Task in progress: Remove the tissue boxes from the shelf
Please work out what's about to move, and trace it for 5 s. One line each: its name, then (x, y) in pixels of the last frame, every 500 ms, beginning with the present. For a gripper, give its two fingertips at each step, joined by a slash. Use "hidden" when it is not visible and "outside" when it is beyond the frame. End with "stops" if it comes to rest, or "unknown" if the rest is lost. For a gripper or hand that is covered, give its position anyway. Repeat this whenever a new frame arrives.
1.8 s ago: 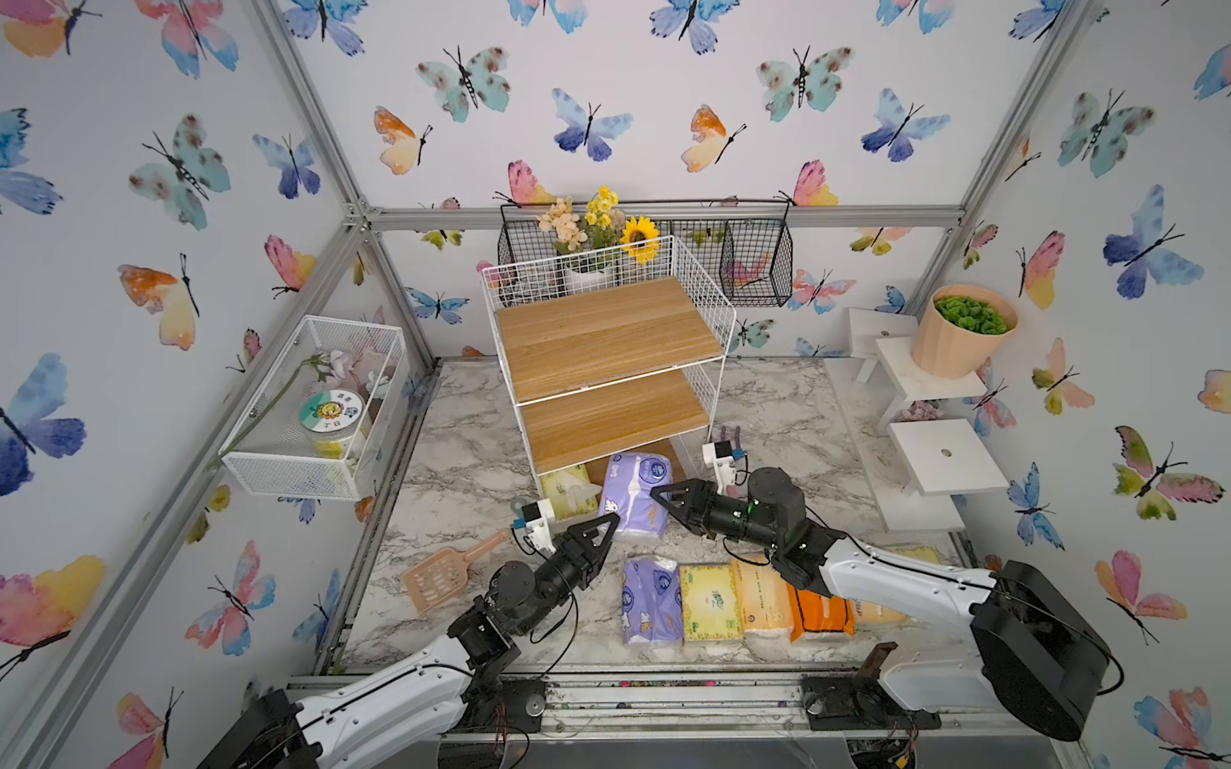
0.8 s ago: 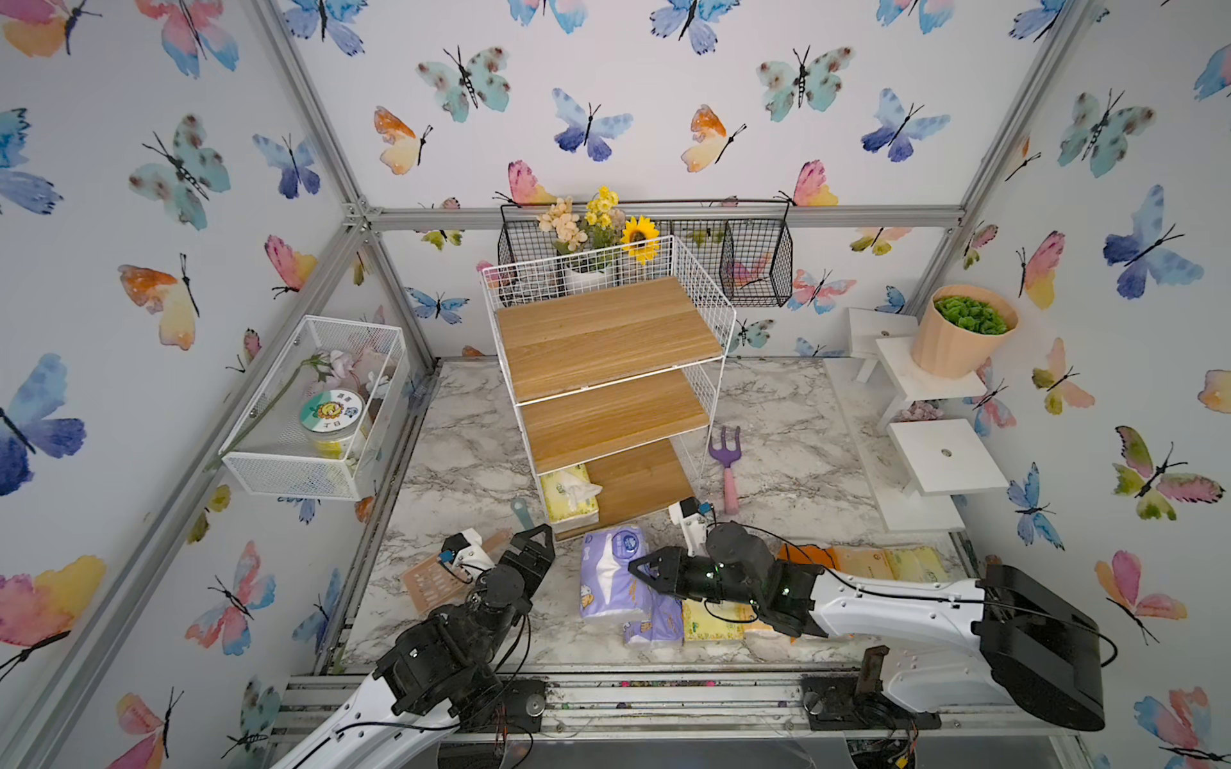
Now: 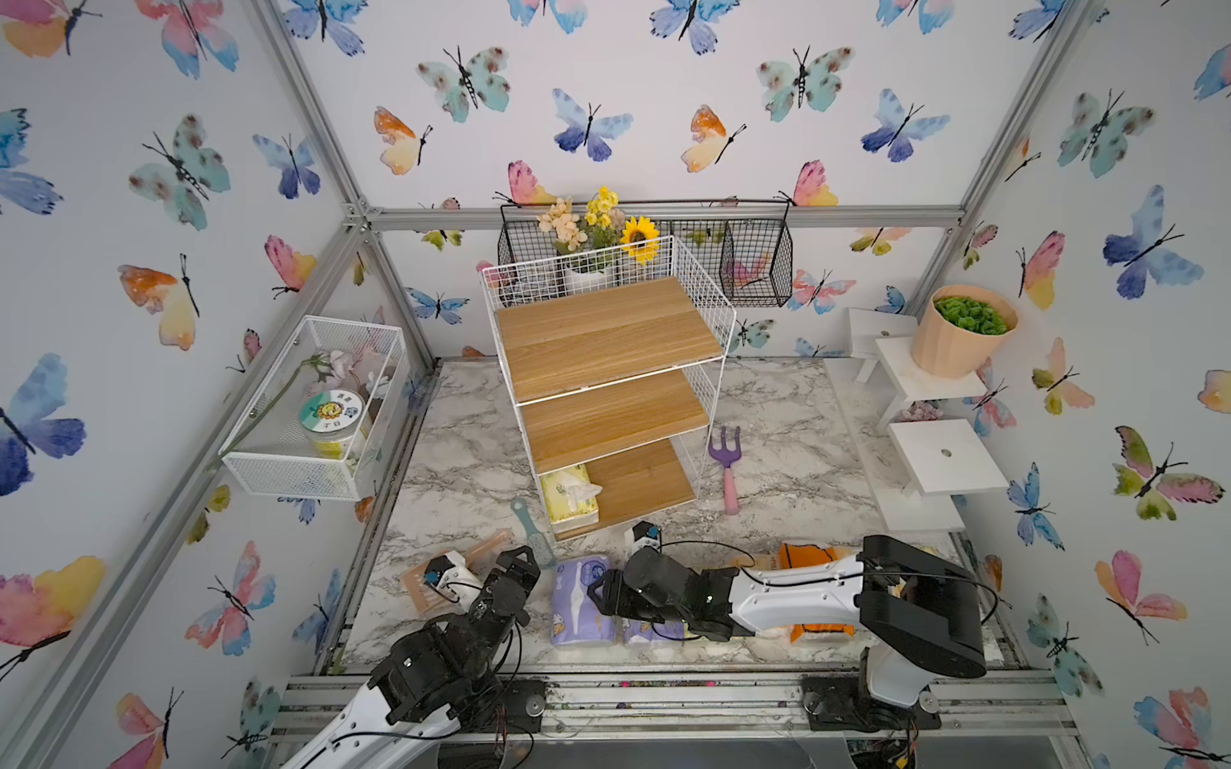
yellow tissue pack: (567, 492) (567, 492) (567, 492) (567, 492) (567, 492) (572, 497) (599, 504) (615, 497) (625, 494) (631, 492) (621, 511)
robot's left gripper: (506, 586)/(529, 550) (538, 588)/(561, 562) (564, 601)/(581, 585) (554, 599)/(571, 576) (532, 596)/(548, 570) (528, 597)/(545, 565) (555, 569)/(558, 532) (588, 551)/(579, 510) (618, 516)/(601, 475) (625, 497)/(616, 477) (607, 502)/(606, 489)
robot's right gripper: (580, 588)/(604, 593) (610, 532)/(630, 538) (603, 514)/(619, 521) (585, 504)/(598, 509) (583, 499)/(590, 501) (590, 499)/(591, 499) (609, 498)/(609, 498) (629, 488)/(629, 488) (644, 482)/(644, 482) (653, 490)/(653, 490) (651, 491)/(667, 499)

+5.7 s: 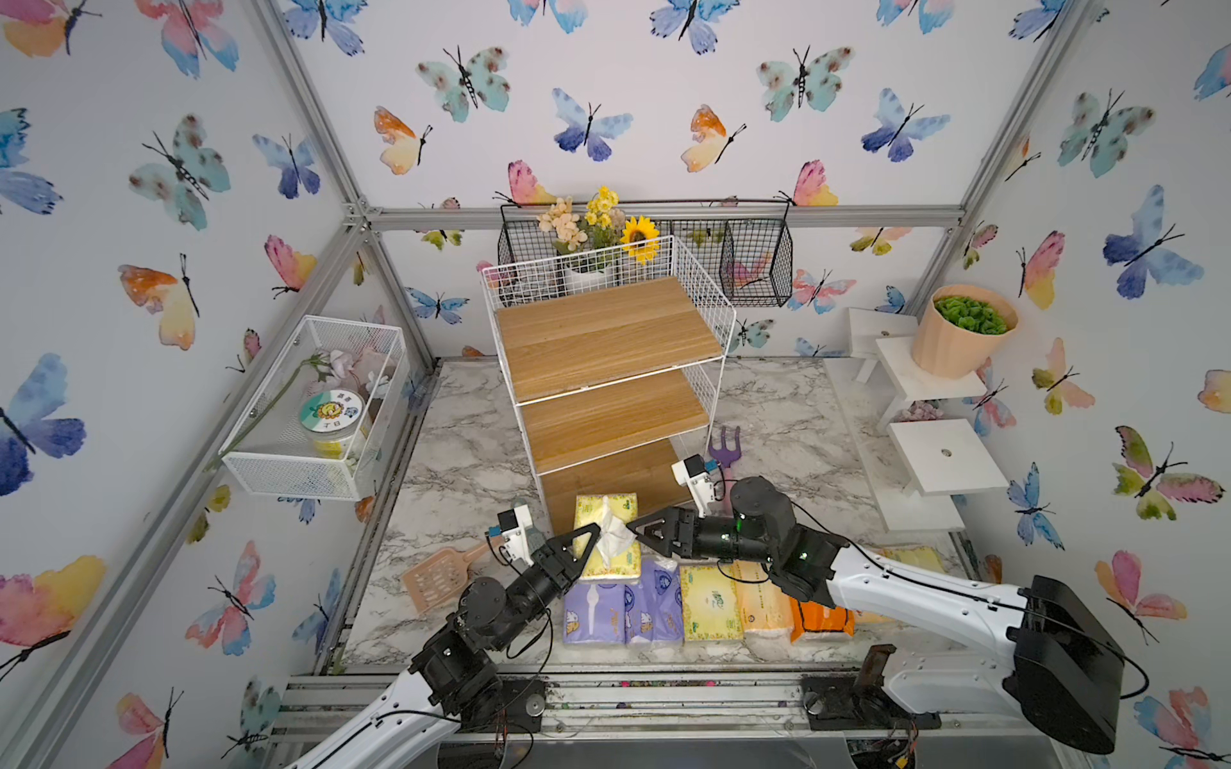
yellow tissue pack: (608, 536) (610, 544) (594, 562) (530, 587) (520, 602) (523, 609) stops
robot's left gripper: (596, 534)/(599, 528) (601, 541)/(602, 537) (528, 547)/(542, 516) (449, 557)/(475, 516) (441, 565)/(468, 523) (447, 569)/(474, 526) (472, 559)/(507, 517) (430, 521)/(464, 478) (430, 493)/(479, 469) (450, 494)/(500, 482) (474, 474)/(523, 470)
robot's right gripper: (626, 528)/(641, 530) (621, 532)/(625, 533) (604, 549)/(609, 550) (527, 571)/(536, 572) (509, 589)/(520, 590) (518, 582)/(549, 579) (659, 521)/(693, 523) (809, 469)/(858, 481) (812, 470)/(858, 475) stops

